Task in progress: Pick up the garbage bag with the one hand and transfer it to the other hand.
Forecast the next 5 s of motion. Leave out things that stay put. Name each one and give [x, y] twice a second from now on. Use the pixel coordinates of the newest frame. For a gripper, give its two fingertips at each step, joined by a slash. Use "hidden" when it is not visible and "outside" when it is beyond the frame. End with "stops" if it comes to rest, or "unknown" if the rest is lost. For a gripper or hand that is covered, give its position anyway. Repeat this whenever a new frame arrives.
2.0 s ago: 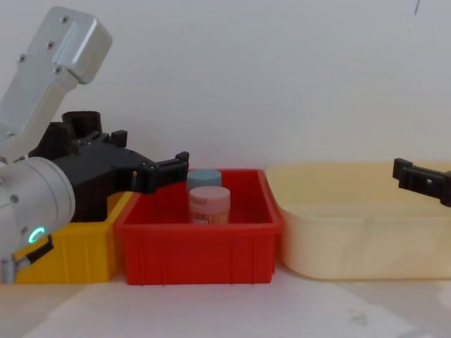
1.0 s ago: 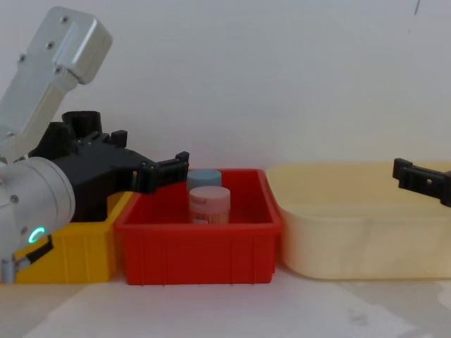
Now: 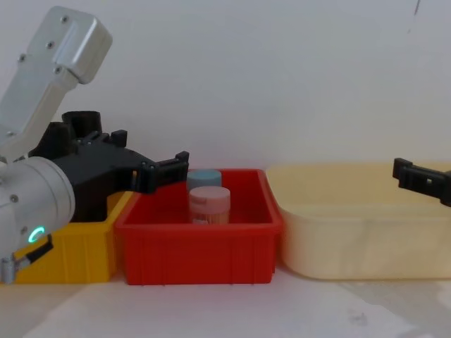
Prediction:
left gripper: [185, 167]/[121, 142] [157, 156]/[76, 130] [68, 134]/[0, 117] [27, 130]/[0, 127] [42, 145]/[7, 143] [62, 155]/[17, 152] [86, 154]/[54, 152] [94, 148]/[64, 146] [98, 146]/[68, 144] stops
right gripper: [397, 170]/[450, 174] [381, 156]/[443, 156] [328, 119]/[352, 123] [259, 104]/[272, 104] [228, 105]/[238, 105] [207, 108]/[216, 108] [187, 120]/[193, 120] [169, 154]/[164, 155] [161, 166]/[151, 167] [169, 171]/[157, 174] [181, 176]/[166, 182]

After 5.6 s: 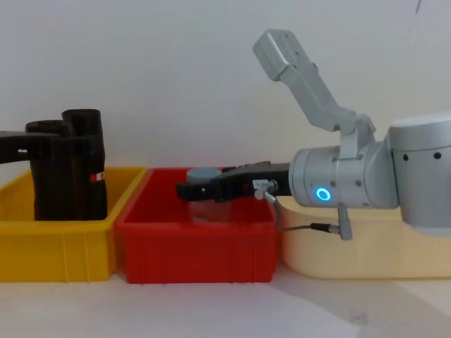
black garbage bag roll: [56, 191] [56, 191] [58, 190] [61, 190] [63, 182] [69, 127] [104, 58] [179, 40] [282, 51] [363, 62] [398, 68]
pink-lidded toothpick jar: [210, 225] [209, 225] [205, 225] [204, 225] [204, 218] [210, 175] [263, 109] [358, 87] [431, 156] hidden hidden
left gripper: [99, 145]/[70, 143] [99, 145]/[71, 143] [93, 144]/[75, 143] [83, 144]/[76, 142] [83, 135]/[77, 134] [87, 79]/[80, 78] [115, 14]/[108, 14] [189, 0]/[181, 0] [294, 0]/[285, 1] [375, 4]/[366, 7] [411, 10]/[402, 13]
right gripper: [195, 182]/[178, 192] [194, 194]/[179, 205] [187, 200]/[181, 208] [185, 202]/[182, 208] [185, 196]/[182, 202] [192, 154]/[188, 157] [245, 89]/[242, 91] [338, 68]/[337, 70] [420, 85]/[424, 86] outside [446, 87]/[450, 84]

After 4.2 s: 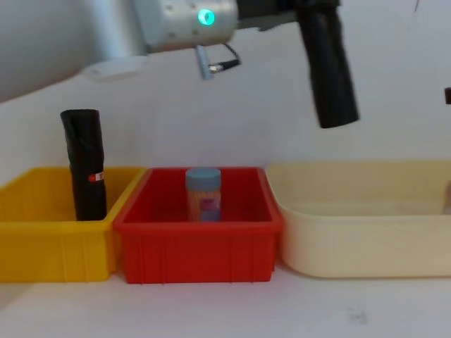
black garbage bag roll: [326, 57] [387, 66] [405, 69] [408, 70] [410, 71] [412, 71] [412, 71] [409, 71] [402, 71] [395, 70] [397, 80]
left gripper: [338, 0]/[329, 1] [400, 7]/[390, 11] [419, 11]/[409, 15] [421, 12]/[412, 16] [424, 13]/[415, 16] [426, 13]/[417, 17] [426, 13]/[417, 17] [426, 13]/[417, 17] [426, 13]/[417, 17] [426, 13]/[417, 17] [431, 11]/[411, 19]
right gripper: [446, 96]/[450, 97] outside [446, 87]/[450, 84] [434, 82]/[443, 78] [422, 77]/[435, 73] [408, 73]/[425, 69] [390, 70]/[408, 66] [373, 67]/[392, 62] [369, 67]/[385, 62] stops

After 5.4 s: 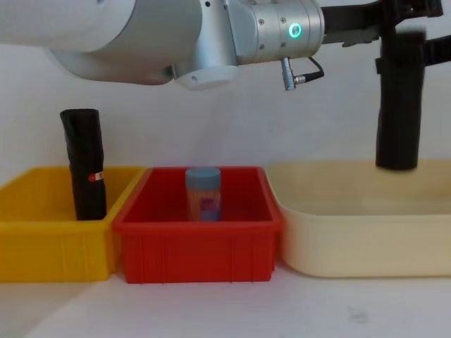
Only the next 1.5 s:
black garbage bag roll: [400, 99] [378, 178] [334, 207] [335, 208]
left gripper: [440, 7]/[398, 24] [443, 6]/[390, 29] stops
right gripper: [377, 66]/[388, 63] [416, 73]/[428, 70] [428, 78]/[439, 75] [428, 80]/[439, 77]

